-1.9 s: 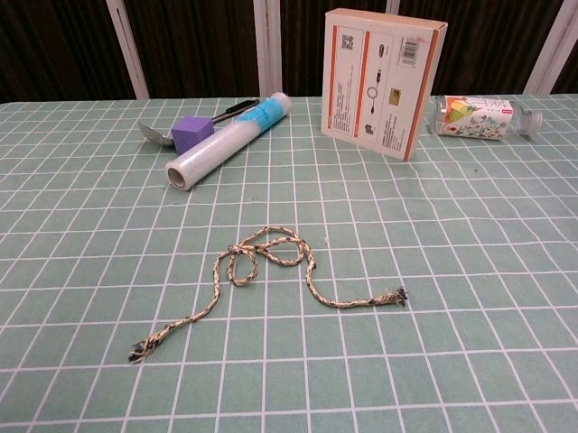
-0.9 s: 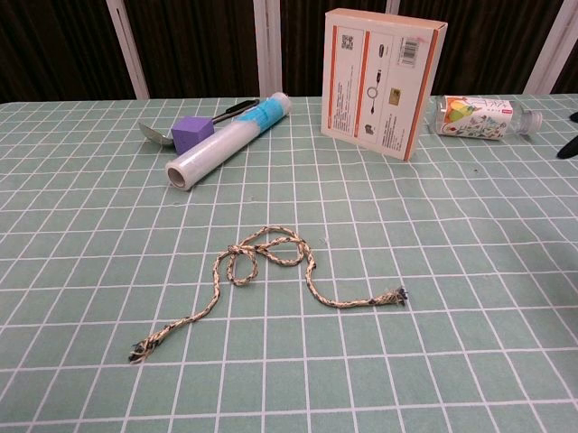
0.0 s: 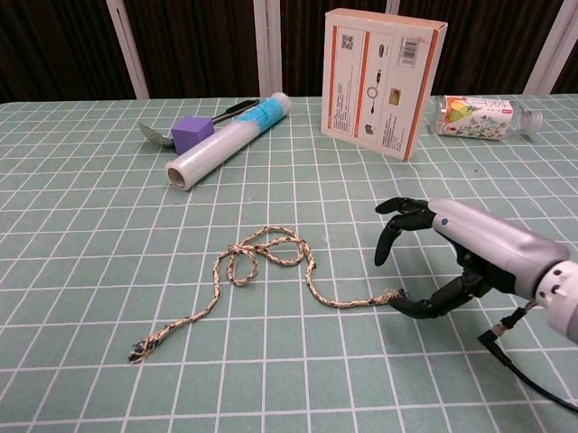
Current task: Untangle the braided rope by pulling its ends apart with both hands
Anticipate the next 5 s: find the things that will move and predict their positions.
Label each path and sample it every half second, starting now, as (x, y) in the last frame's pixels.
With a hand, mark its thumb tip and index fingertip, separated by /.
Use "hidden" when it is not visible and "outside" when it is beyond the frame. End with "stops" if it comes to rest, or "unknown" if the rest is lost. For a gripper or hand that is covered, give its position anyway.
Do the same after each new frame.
braided rope: (264, 278) (264, 278) (264, 278) (264, 279) (266, 278) (269, 274) (274, 272) (277, 271) (280, 270) (284, 269) (286, 270)
left robot hand: outside outside outside outside outside outside (27, 259)/(89, 209) (107, 311)/(151, 286) (146, 325)/(186, 305) (162, 336)/(199, 318) (170, 337)/(201, 323)
right robot hand: (391, 301)/(378, 263) (363, 310)/(358, 285) (355, 311)/(351, 295) (355, 311)/(355, 303) (362, 302)/(363, 295) (373, 281)/(373, 274) (390, 266)/(390, 260) (402, 260)/(404, 253) (414, 253)/(415, 247) (419, 248)/(420, 243) (421, 248)/(423, 242)

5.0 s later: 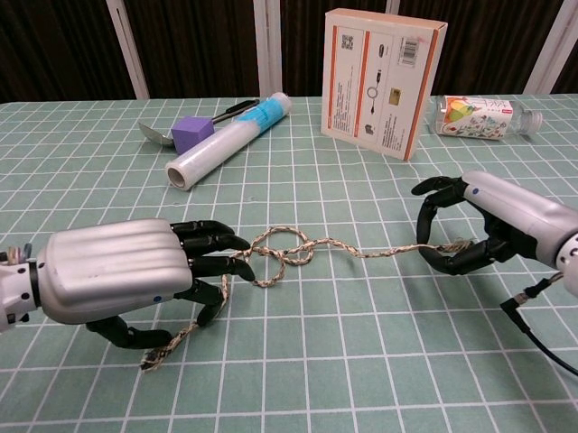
braided rope: (286, 270) (288, 270) (291, 270) (294, 269) (300, 254) (302, 231) (295, 223) (294, 211) (296, 211) (301, 236) (297, 255)
left robot hand: (170, 337)/(201, 323) (179, 337)/(200, 329) (183, 336)/(198, 332) (180, 327)/(188, 325) (152, 280)/(159, 278) (68, 214)/(76, 211) (10, 187)/(12, 184) (0, 193)/(0, 189) (0, 213)/(0, 209) (0, 237)/(4, 233) (0, 249)/(2, 233)
right robot hand: (421, 248)/(423, 242) (422, 248)/(423, 242) (423, 247)/(424, 241) (427, 246)/(429, 240) (451, 233)/(452, 227) (516, 198)/(517, 193) (568, 178)/(568, 172) outside outside outside outside

